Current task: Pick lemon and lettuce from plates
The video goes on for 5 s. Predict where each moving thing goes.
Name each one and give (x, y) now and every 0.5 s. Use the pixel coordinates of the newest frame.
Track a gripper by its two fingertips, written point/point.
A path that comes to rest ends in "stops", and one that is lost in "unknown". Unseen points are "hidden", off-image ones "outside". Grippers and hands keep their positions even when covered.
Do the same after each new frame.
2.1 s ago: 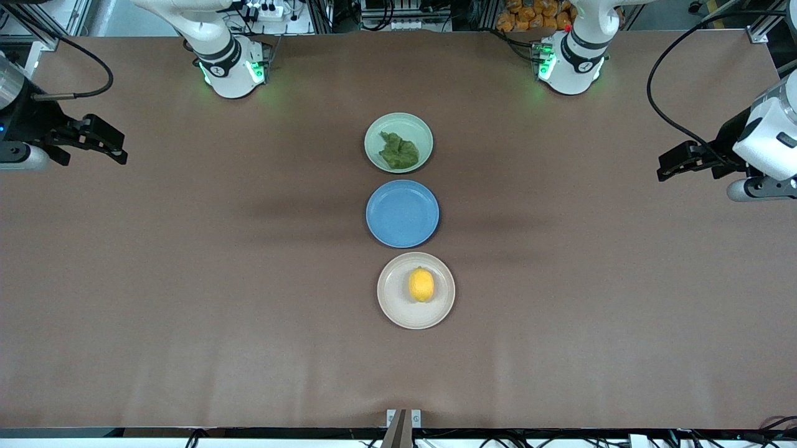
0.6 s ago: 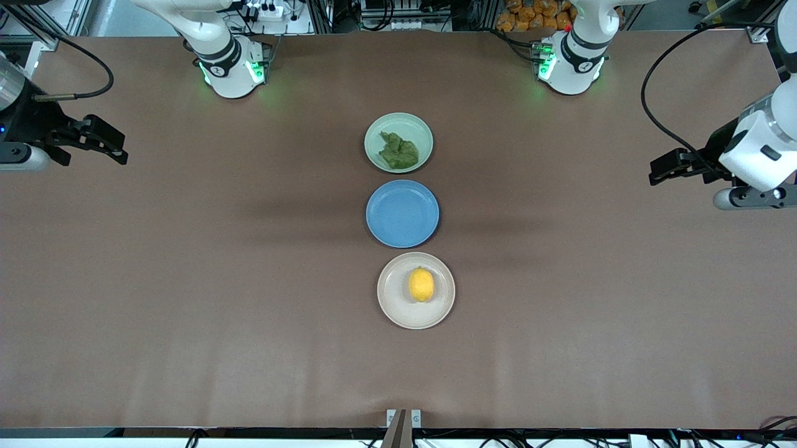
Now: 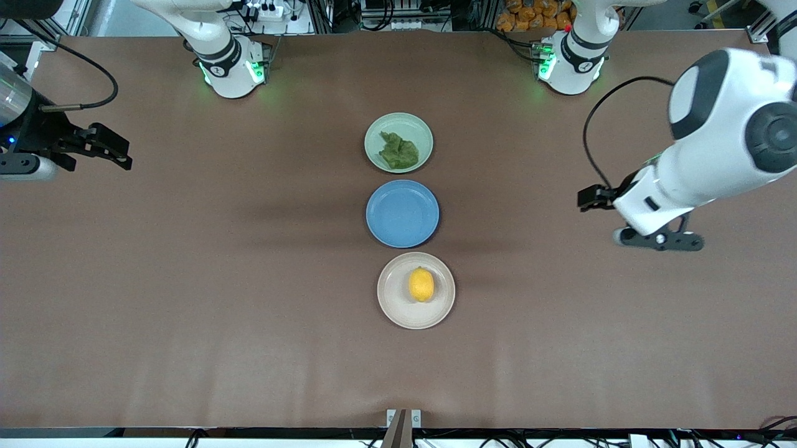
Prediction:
robot's left gripper: (583, 208)/(628, 212) (524, 235)/(565, 244) (470, 249)/(507, 259) (432, 267)/(468, 274) (412, 277)/(446, 283) (405, 284)/(438, 289) (404, 286)/(436, 290) (402, 286)/(434, 289) (407, 291)/(430, 292) (411, 291)/(432, 292) (424, 286)/(446, 286)
robot's right gripper: (77, 166)/(129, 165) (80, 167)/(131, 166) (83, 167)/(133, 166) (86, 169)/(136, 168) (109, 166)/(158, 167) (206, 167)/(249, 176) (273, 147)/(314, 154) (340, 132)/(376, 139) (370, 129)/(400, 141) (377, 136)/(406, 149) (382, 136)/(407, 150)

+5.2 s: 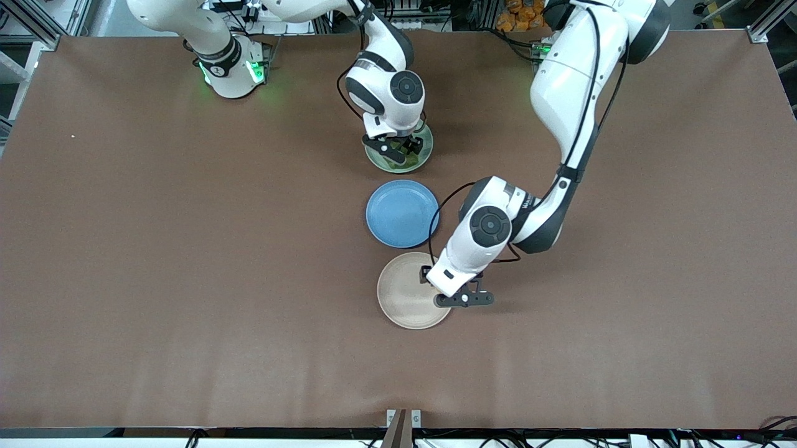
green lettuce leaf: (398, 151) (398, 151) (398, 151) (398, 151) (398, 151) (394, 154) (376, 172) (330, 201) (278, 231) (228, 258) (190, 265)
robot's left gripper: (431, 283)/(453, 282) (465, 277)/(488, 274) (519, 273)/(543, 271) (551, 266)/(574, 265) (556, 263)/(578, 262) (559, 270)/(581, 268) (554, 273)/(587, 270) (567, 273)/(603, 270) (584, 265)/(624, 262) (606, 257)/(648, 252) (633, 236)/(679, 233)
robot's right gripper: (382, 136)/(408, 151) (384, 140)/(409, 155) (382, 142)/(407, 157) (386, 145)/(404, 156) (397, 153)/(398, 153) (401, 153)/(402, 154) (385, 173)/(386, 174) (346, 208)/(347, 209) (292, 239)/(293, 240) (231, 258)/(232, 258) (184, 266)/(185, 267)

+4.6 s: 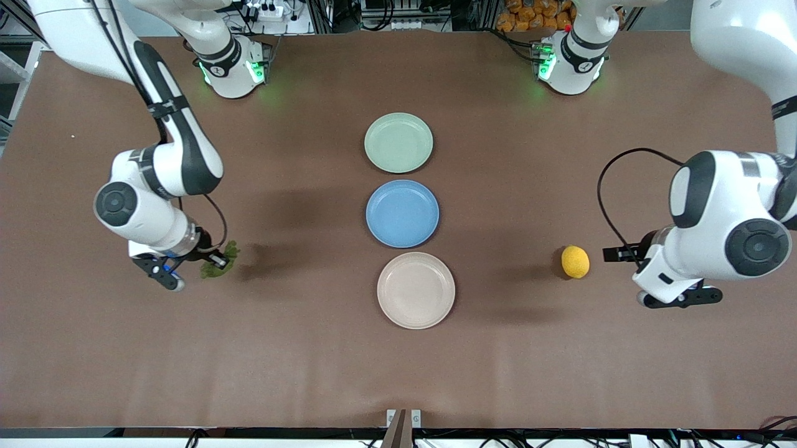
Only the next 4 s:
green lettuce leaf: (219, 260) (182, 267) (206, 269) stops
robot's left gripper: (612, 254)/(655, 249) (636, 231)/(683, 228) (664, 218)/(713, 215) (673, 186)/(726, 184) (680, 167)/(736, 165) (674, 170)/(728, 169) (672, 175)/(724, 174) (671, 178)/(723, 176) (667, 181)/(719, 180)
robot's right gripper: (220, 260)/(221, 260) (179, 266)/(180, 267) (173, 260)/(189, 271) (165, 240)/(197, 249) (158, 204)/(192, 213) (141, 200)/(177, 208) (103, 209)/(144, 217) (68, 192)/(116, 197) (52, 182)/(102, 187)

